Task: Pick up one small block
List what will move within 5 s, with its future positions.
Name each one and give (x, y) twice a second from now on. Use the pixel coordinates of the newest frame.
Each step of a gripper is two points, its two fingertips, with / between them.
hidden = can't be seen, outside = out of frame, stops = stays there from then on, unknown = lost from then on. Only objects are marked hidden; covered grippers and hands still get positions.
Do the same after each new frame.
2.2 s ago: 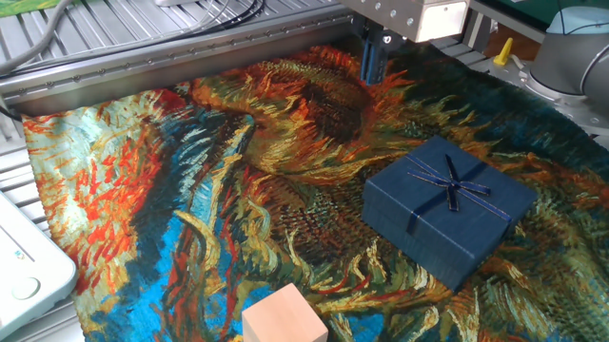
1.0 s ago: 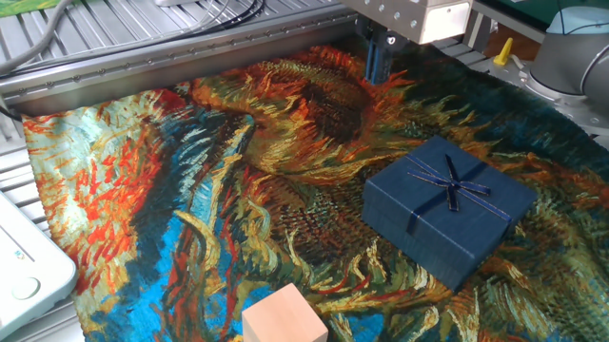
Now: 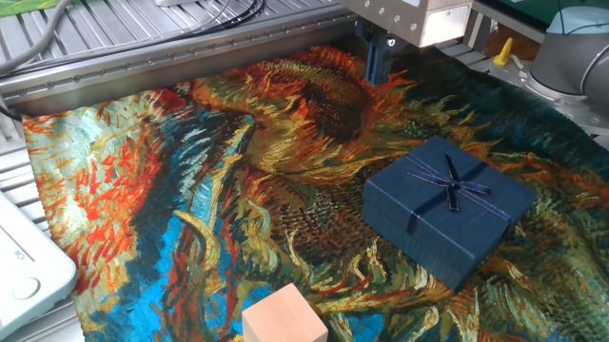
gripper: (381, 78)/(377, 76) (378, 73)/(374, 70) (378, 73)/(374, 70) (378, 74)/(374, 71) (382, 79)/(377, 76) (375, 80)/(370, 77) (372, 81)/(368, 78) (372, 80)/(367, 77) (367, 89)/(363, 86) (348, 122)/(343, 118) (314, 169)/(309, 165)

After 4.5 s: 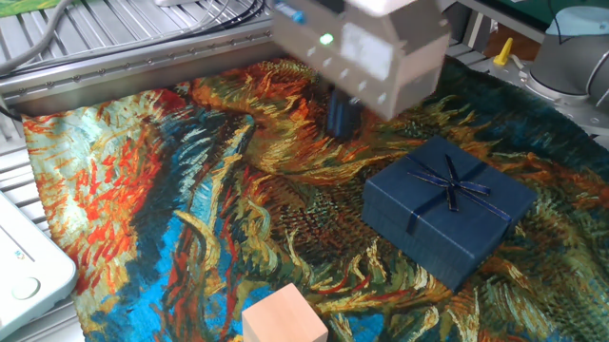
gripper: (348, 121)/(343, 118) (314, 169)/(309, 165) (303, 182)/(299, 178) (294, 195)/(289, 191) (275, 239)/(271, 234) (239, 303)/(236, 297) (255, 310)/(251, 304) (260, 321)/(247, 302) (290, 334)/(252, 280) outside/(263, 275) outside/(265, 276)

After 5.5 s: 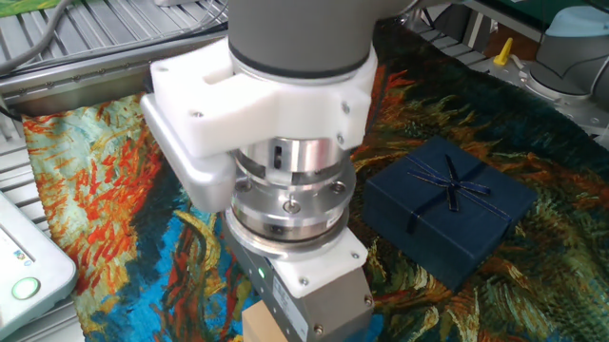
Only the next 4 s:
small wooden block: (285, 332) (285, 332) (285, 332) (286, 330) (285, 323) (279, 293) (273, 234) (271, 183) (287, 167)
gripper: outside/(271, 294) outside/(269, 301) outside/(267, 309) outside/(273, 310) (288, 327)/(285, 321) (272, 302)/(268, 296) (251, 226)/(247, 220) (280, 172)/(276, 167) (294, 158)/(289, 154)

